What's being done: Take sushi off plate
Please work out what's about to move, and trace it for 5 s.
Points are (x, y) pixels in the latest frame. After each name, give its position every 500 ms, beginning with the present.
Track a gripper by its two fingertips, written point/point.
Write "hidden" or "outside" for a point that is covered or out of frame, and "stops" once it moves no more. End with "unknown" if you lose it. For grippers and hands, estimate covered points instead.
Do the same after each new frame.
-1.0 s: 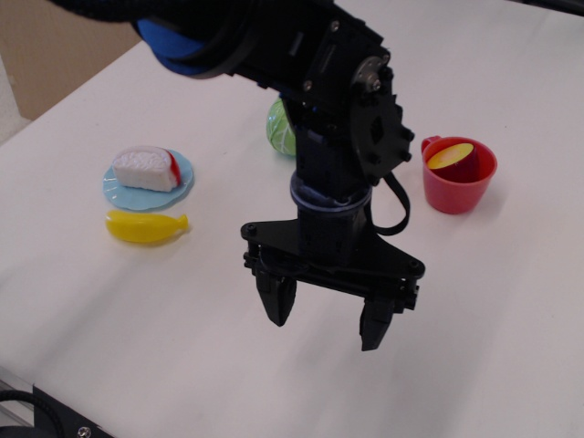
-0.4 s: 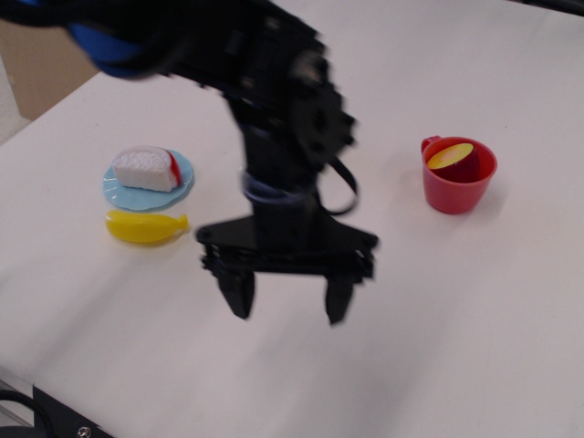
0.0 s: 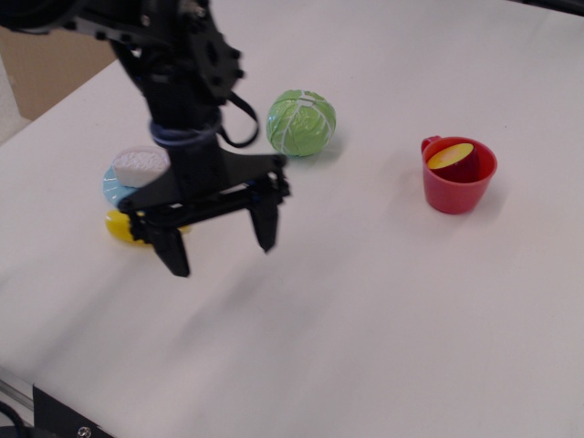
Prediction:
white and red toy sushi: (146, 168) (146, 168) (146, 168) (145, 167) (137, 165) (137, 166) (141, 169) (228, 177) (349, 263) (352, 274) (356, 286)
black robot gripper: (182, 276)/(267, 251) (141, 229)/(209, 194) (119, 200)/(177, 162) (121, 197)/(171, 159) (123, 202)/(172, 164) (124, 198)/(165, 169) (129, 196)/(166, 172) (212, 206)/(257, 186) (326, 292)/(377, 278) (320, 299)/(387, 284) (315, 306)/(397, 290)

